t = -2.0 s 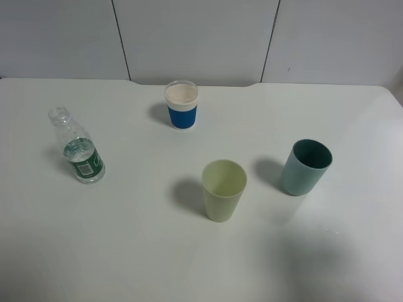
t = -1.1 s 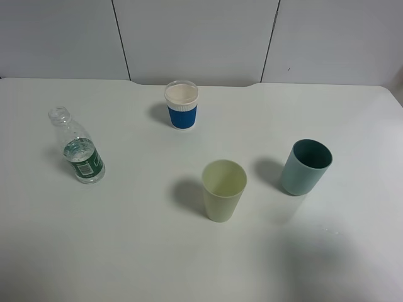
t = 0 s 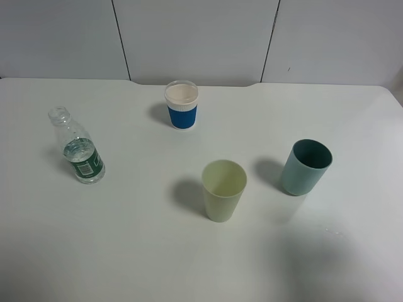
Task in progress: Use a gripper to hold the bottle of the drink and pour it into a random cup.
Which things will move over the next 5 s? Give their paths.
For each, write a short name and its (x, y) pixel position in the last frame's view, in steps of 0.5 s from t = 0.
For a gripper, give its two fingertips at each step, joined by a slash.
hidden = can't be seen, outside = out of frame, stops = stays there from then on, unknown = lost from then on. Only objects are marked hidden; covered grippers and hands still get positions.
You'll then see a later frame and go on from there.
black robot gripper: outside outside outside outside outside outside (12, 182)/(11, 178) (50, 199)/(51, 194) (73, 199)/(74, 194) (79, 179)/(78, 173) (80, 174)/(76, 168)

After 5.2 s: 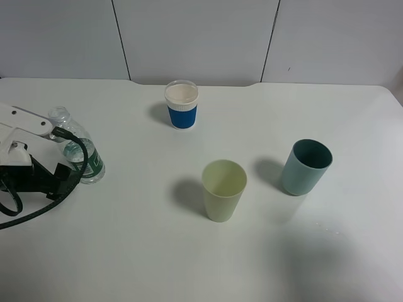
clear plastic bottle with green label: (79, 148) (79, 148) (79, 148) (80, 148) (86, 149) (89, 150) (86, 148) (70, 138) (57, 117) (60, 101) (70, 93)
black robot gripper: (79, 177)/(73, 171) (94, 171)/(76, 158) (108, 164)/(79, 146) (119, 160)/(83, 139) (116, 158)/(87, 141) (111, 157)/(89, 144) (109, 155)/(86, 142) (95, 144)/(72, 131) (83, 124)/(62, 111) (85, 108)/(65, 96) (95, 104)/(73, 89)

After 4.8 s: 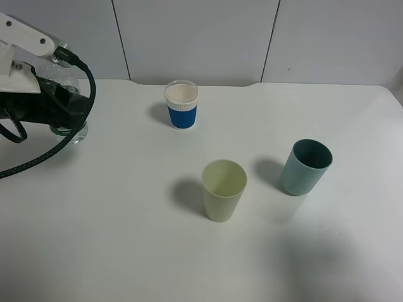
clear plastic bottle with green label: (63, 96) (84, 87) (100, 94) (127, 109) (153, 129) (164, 133) (174, 137) (172, 138) (167, 135) (161, 131) (157, 129)
black robot gripper: (88, 104)/(68, 91) (110, 103)/(84, 84) (119, 112)/(98, 88) (140, 131)/(126, 100) (163, 155)/(153, 117) (174, 158)/(163, 118) (183, 160)/(174, 119) (176, 157)/(174, 118) (170, 154)/(172, 115) (164, 150)/(170, 112) (160, 148)/(169, 109)

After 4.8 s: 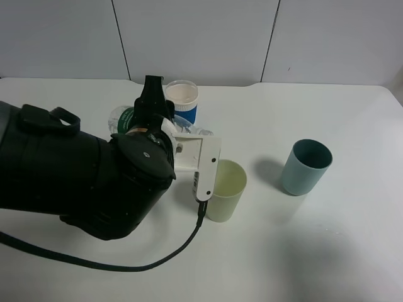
clear plastic bottle with green label: (157, 128) (156, 130) (155, 129) (153, 128) (157, 123) (166, 117) (170, 121) (174, 125) stops
black robot gripper: (161, 147)/(169, 109) (159, 149)/(169, 111) (158, 148)/(168, 110) (157, 146)/(167, 109) (161, 140)/(170, 102) (169, 133)/(179, 95) (172, 138)/(184, 100) (176, 142)/(190, 105) (176, 142)/(192, 106) stops

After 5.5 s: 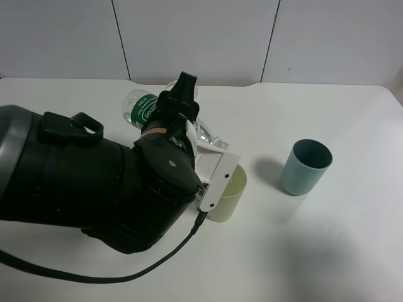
clear plastic bottle with green label: (171, 125) (168, 122) (165, 119) stops
black robot gripper: (172, 140)/(193, 106) (169, 138)/(190, 104) (167, 135)/(187, 102) stops

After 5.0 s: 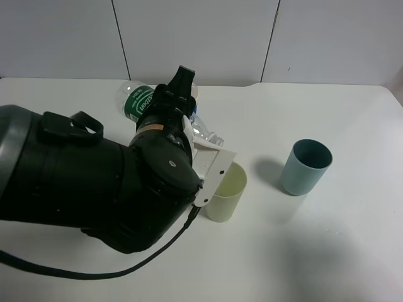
clear plastic bottle with green label: (166, 116) (168, 114) (168, 114) (166, 116) (165, 118) (166, 116) (168, 113) (169, 113) (170, 112) (171, 111) (172, 109)
black robot gripper: (167, 132)/(189, 100) (169, 130)/(192, 98) (169, 130)/(192, 98) (167, 132)/(190, 99) (166, 133)/(188, 101) (167, 132)/(189, 100) (169, 129)/(193, 97) (170, 128)/(195, 98) (169, 127)/(196, 98) (170, 126)/(197, 97) (171, 124)/(199, 96)

